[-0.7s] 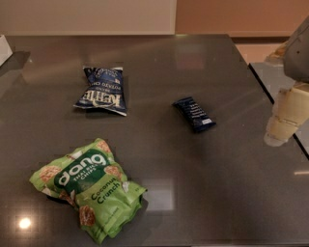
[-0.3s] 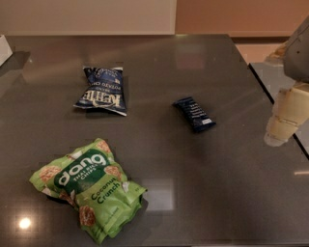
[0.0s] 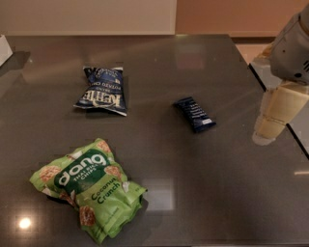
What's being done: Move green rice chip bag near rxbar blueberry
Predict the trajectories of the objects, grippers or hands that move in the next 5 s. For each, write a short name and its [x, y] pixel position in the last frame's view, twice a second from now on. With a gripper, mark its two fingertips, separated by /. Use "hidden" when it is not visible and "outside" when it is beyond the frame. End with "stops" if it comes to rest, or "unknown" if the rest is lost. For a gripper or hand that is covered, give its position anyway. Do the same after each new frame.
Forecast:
green rice chip bag: [90, 188] [90, 188] [90, 188] [90, 188] [90, 188] [90, 188] [90, 188] [91, 190] [96, 181] [108, 161] [135, 124]
robot gripper with beige fingers: [262, 141]/[266, 107] [220, 146]/[225, 111] [179, 151]/[184, 115] [133, 167]/[139, 128] [100, 187]/[108, 144] [84, 207]/[96, 160] [79, 220]/[93, 170] [84, 216]/[93, 175] [93, 199]/[98, 173] [107, 171]/[110, 159] [134, 132]/[136, 122]

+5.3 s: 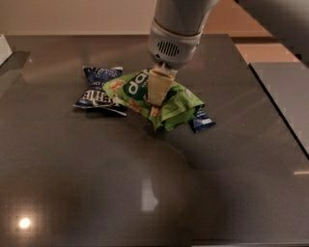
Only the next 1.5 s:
green rice chip bag: [154, 98] [168, 81] [177, 80] [182, 81]
robot gripper with beige fingers: [154, 105]/[156, 97] [168, 86]/[170, 80] [177, 85]/[178, 79] [182, 86]/[183, 80]

